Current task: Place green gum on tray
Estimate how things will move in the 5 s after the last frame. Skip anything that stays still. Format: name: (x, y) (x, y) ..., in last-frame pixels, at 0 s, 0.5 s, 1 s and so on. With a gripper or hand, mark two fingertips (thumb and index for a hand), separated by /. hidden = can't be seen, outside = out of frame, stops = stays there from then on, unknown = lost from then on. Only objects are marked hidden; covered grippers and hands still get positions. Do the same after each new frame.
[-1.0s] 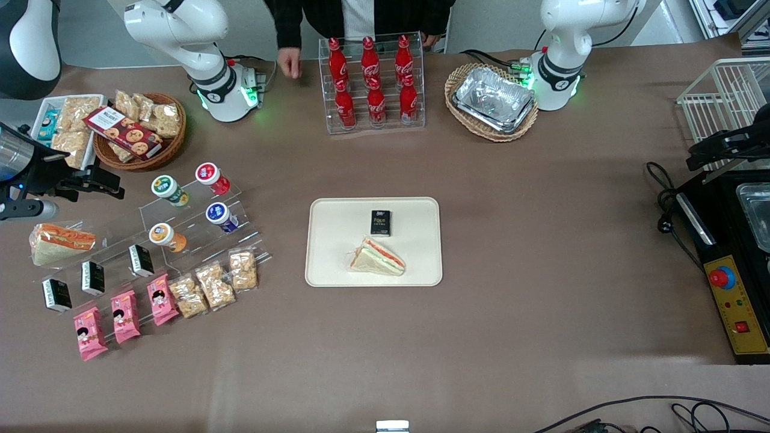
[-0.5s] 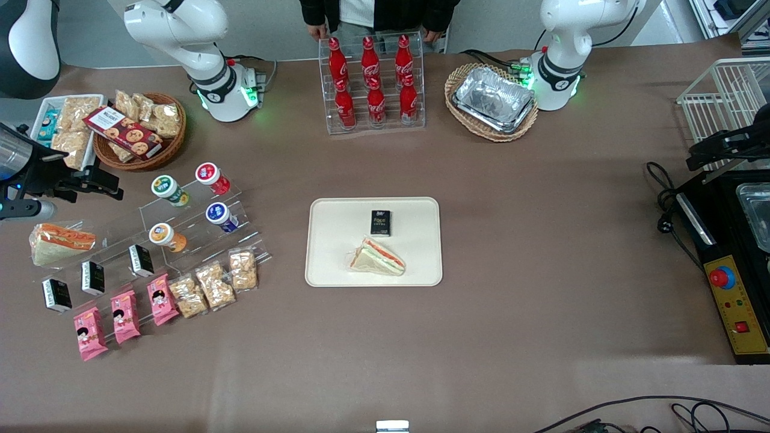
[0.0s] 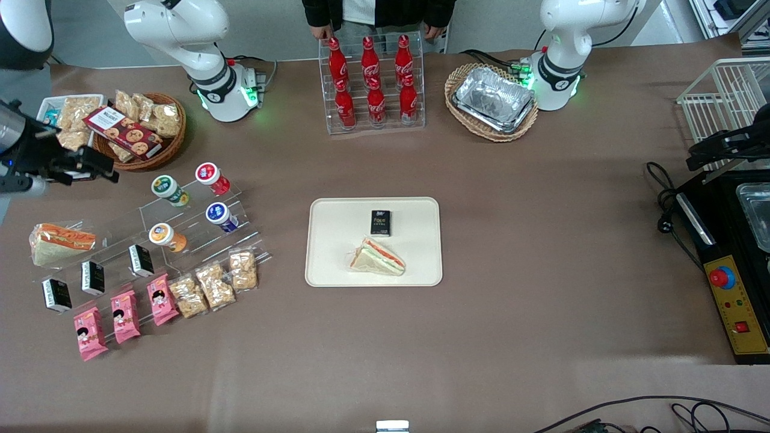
green-lidded gum bottle: (170, 190) (170, 190) (170, 190) (170, 190) (170, 190) (170, 190) (170, 190) (165, 178) (160, 165) (167, 159) (238, 185)
hand on the left: (330, 36)/(325, 40) (386, 11)/(383, 19) outside outside outside outside outside outside outside outside outside
gripper: (75, 181)/(117, 178) (89, 144)/(129, 140) (102, 151)/(140, 147) (131, 176)/(166, 174) (143, 184)/(177, 182) (150, 188)/(183, 186) (159, 190)/(179, 189) (153, 192)/(173, 190) (102, 166)/(127, 163) (153, 146)/(180, 144) (257, 159)/(282, 160)

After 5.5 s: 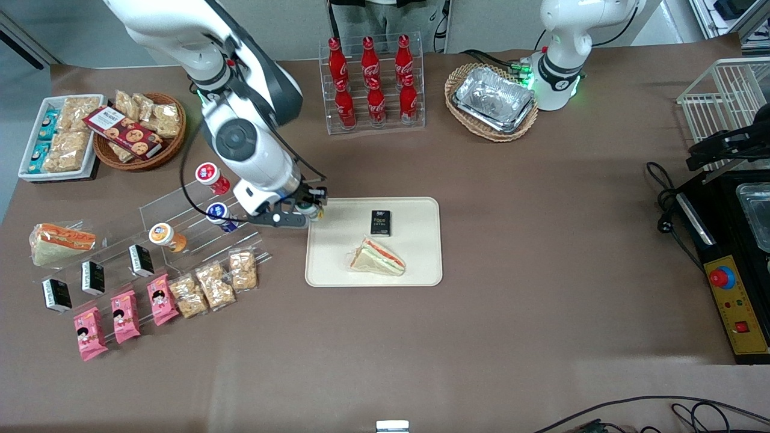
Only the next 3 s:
green-lidded gum bottle: (310, 210) (323, 219) stops
gripper: (300, 205)/(321, 206) (313, 215)/(332, 215) (315, 216)/(334, 216) (317, 218)/(336, 218) (313, 217)/(340, 217) (294, 220)/(325, 221) (210, 186)/(251, 187)

